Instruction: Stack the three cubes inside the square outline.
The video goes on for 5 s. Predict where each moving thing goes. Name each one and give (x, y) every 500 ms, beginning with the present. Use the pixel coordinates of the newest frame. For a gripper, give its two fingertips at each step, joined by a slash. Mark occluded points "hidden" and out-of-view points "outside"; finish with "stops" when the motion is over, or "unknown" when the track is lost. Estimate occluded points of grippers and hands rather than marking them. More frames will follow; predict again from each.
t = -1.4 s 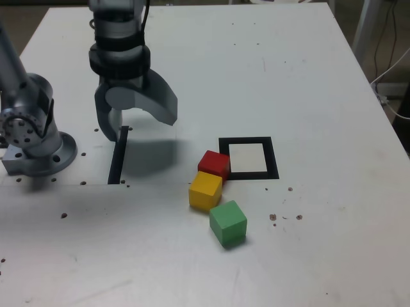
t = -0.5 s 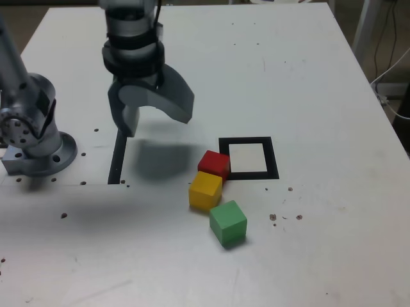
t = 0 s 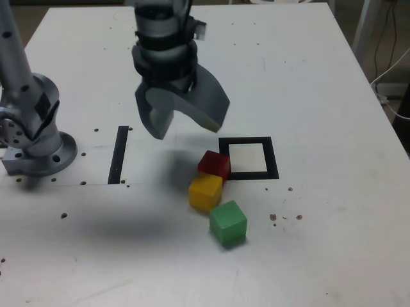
red cube: (214, 168) (214, 168) (214, 168) (212, 168) (215, 165) (226, 159) (236, 153) (244, 149) stops
gripper: (223, 141)/(167, 130) (240, 164)/(187, 148) (231, 171)/(204, 161) (226, 170)/(206, 163) (224, 170)/(205, 163) (245, 153)/(224, 151) (252, 146)/(231, 145) (272, 148)/(232, 146) (281, 146)/(229, 143) (250, 132)/(195, 127) (240, 172)/(183, 160)

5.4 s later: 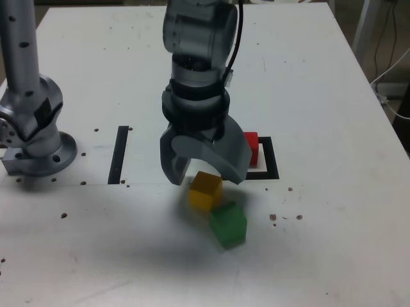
yellow cube: (206, 191) (206, 191) (194, 190) (187, 181) (204, 149) (233, 129) (246, 127) (247, 129) (247, 131) (247, 131) hidden
gripper: (239, 190)/(185, 176) (217, 201)/(183, 190) (201, 198)/(182, 192) (192, 191)/(174, 185) (220, 147)/(201, 144) (248, 136)/(230, 134) (253, 135)/(235, 133) (284, 138)/(232, 131) (284, 131)/(228, 125) (273, 128)/(211, 123) (267, 179)/(206, 156)

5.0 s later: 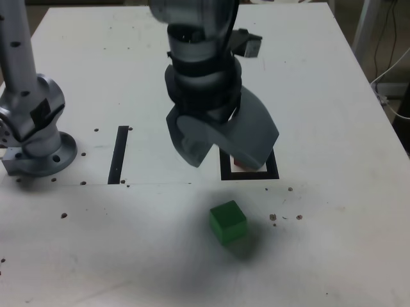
green cube: (228, 223) (228, 223) (222, 221) (215, 217) (208, 214) (210, 141) (232, 103) (243, 103) (249, 109) (252, 112) (252, 112)
gripper: (267, 179)/(206, 156) (260, 221)/(210, 186) (244, 242)/(215, 217) (226, 235)/(212, 222) (224, 234)/(210, 222) (219, 152)/(199, 147) (243, 110)/(224, 110) (253, 115)/(234, 115) (258, 120)/(238, 120) (290, 122)/(234, 120) (265, 94)/(204, 94)

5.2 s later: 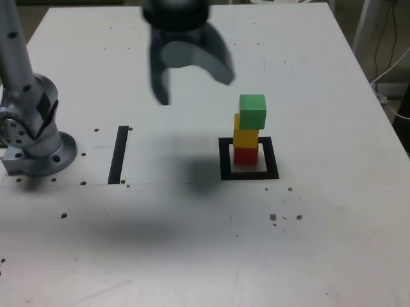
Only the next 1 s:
gripper: (229, 96)/(169, 95) (167, 124)/(108, 120) (158, 145)/(101, 142)

